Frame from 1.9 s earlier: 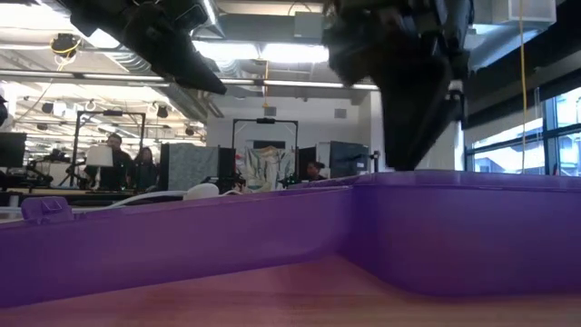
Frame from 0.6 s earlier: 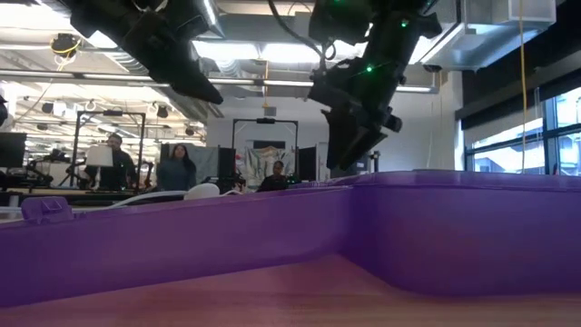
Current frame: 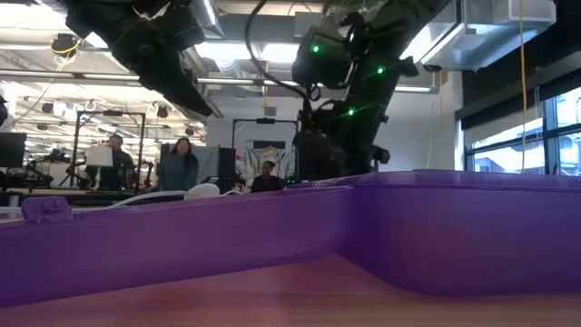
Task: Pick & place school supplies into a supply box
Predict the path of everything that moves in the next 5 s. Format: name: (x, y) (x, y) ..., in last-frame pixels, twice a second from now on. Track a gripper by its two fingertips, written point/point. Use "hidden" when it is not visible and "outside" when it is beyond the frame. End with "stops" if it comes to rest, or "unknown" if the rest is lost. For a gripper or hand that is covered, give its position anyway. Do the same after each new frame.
dark pencil: hidden hidden hidden hidden (357, 162) (425, 157) hidden hidden hidden hidden hidden
robot's left gripper: (211, 114)/(207, 110) (211, 114)/(207, 110) (211, 114)/(207, 110) (210, 115)/(206, 111) (207, 117)/(202, 114) (207, 117)/(202, 114) (202, 123)/(195, 120) (177, 138)/(165, 140) (146, 183)/(128, 187) (123, 199)/(101, 200) (110, 220)/(87, 221)
robot's right gripper: (317, 201)/(335, 199) (324, 219)/(336, 218) (332, 221)/(335, 220) (337, 201)/(341, 201) (360, 133)/(364, 136) (451, 166)/(456, 171) (467, 198)/(473, 202) (449, 160)/(459, 171) (426, 96)/(433, 108) (418, 104)/(425, 113) (421, 106)/(428, 115)

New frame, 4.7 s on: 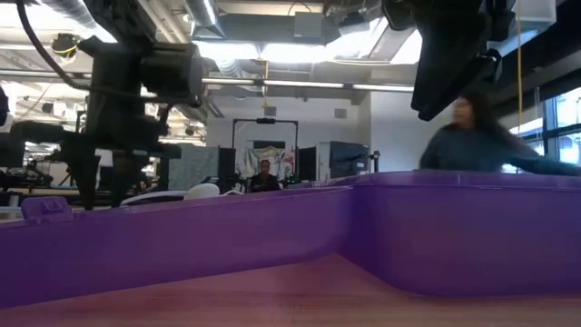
green pencil: hidden hidden hidden (192, 193) (241, 136) (308, 89) (384, 121) (397, 162) hidden hidden hidden
robot's left gripper: (114, 212)/(92, 213) (113, 219)/(98, 219) (162, 214)/(162, 214) (176, 209)/(176, 209) (250, 137)/(249, 137) (318, 49)/(316, 50) (367, 143)/(366, 144) (363, 183)/(361, 185) (364, 182)/(351, 191) (328, 71)/(315, 72) (286, 52)/(277, 50)
robot's right gripper: (420, 105)/(426, 114) (425, 108)/(431, 117) (446, 120)/(452, 125) (450, 122)/(456, 127) (498, 134)/(504, 132) (496, 133)/(502, 131) (495, 133)/(502, 131) (524, 133)/(528, 133) (519, 131)/(526, 133) (557, 127)/(566, 121) outside

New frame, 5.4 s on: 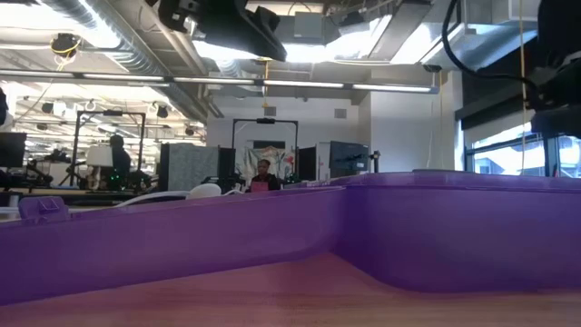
robot's right gripper: outside outside outside outside outside (544, 187)/(555, 187) (533, 187)/(541, 189) (512, 170)/(519, 173) (511, 168)/(516, 172) (521, 180)/(525, 182) (523, 188)/(528, 188)

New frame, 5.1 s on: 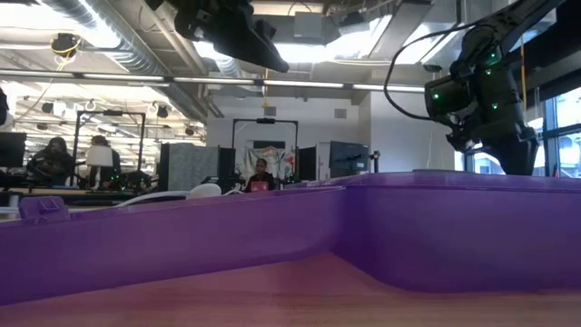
robot's left gripper: (288, 70)/(282, 68) (288, 71)/(282, 69) (288, 71)/(282, 69) (288, 71)/(282, 69) (288, 71)/(282, 69) (286, 72)/(281, 71) (282, 76)/(276, 75) (275, 84)/(269, 82) stops
robot's right gripper: (524, 188)/(528, 188) (536, 201)/(540, 200) (556, 215)/(559, 213) (563, 224)/(566, 223) (563, 225)/(564, 225) (558, 227)/(560, 225) (513, 223)/(514, 222) (471, 228)/(473, 227) (472, 225)/(474, 224) (434, 210)/(436, 209) (407, 183)/(409, 183)

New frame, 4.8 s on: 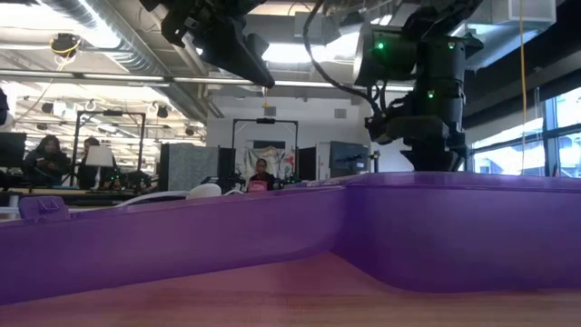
robot's left gripper: (273, 86)/(267, 84) (273, 86)/(266, 84) (273, 86)/(267, 84) (279, 80)/(273, 78) (281, 78)/(276, 76) (289, 69)/(285, 66) (290, 68)/(286, 65) (290, 68)/(286, 65) (297, 60)/(293, 57) (296, 65)/(294, 62) (296, 65)/(293, 63)
robot's right gripper: (427, 206)/(430, 206) (411, 146)/(413, 147) (463, 98)/(464, 100) (544, 52)/(535, 67) outside outside outside/(569, 216) outside/(572, 233) outside/(571, 234) (576, 247)/(559, 239) (565, 246)/(555, 240)

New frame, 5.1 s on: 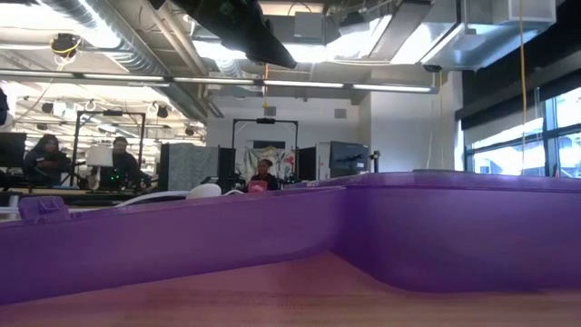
purple plastic supply box: (321, 233) (321, 233) (321, 233) (321, 233) (321, 233) (321, 233) (321, 233) (321, 233) (321, 233) (321, 233) (311, 219)
yellow pencil: hidden hidden hidden hidden hidden hidden hidden (486, 156) (458, 128) hidden hidden
robot's left gripper: (296, 65)/(293, 63) (296, 65)/(293, 63) (296, 65)/(293, 63) (296, 65)/(293, 63) (296, 65)/(293, 63) (296, 65)/(293, 63) (296, 65)/(293, 63) (296, 65)/(293, 63) (294, 67)/(292, 65) (269, 94)/(266, 91) (270, 93)/(266, 91)
robot's right gripper: (565, 246)/(555, 240) (563, 246)/(556, 241) (562, 245)/(556, 242) (559, 243)/(557, 242) (562, 236)/(560, 235) (565, 231)/(563, 230) (561, 225)/(560, 224) (558, 173)/(557, 173) (543, 94)/(541, 98) (500, 148)/(500, 151) (474, 182)/(476, 187)

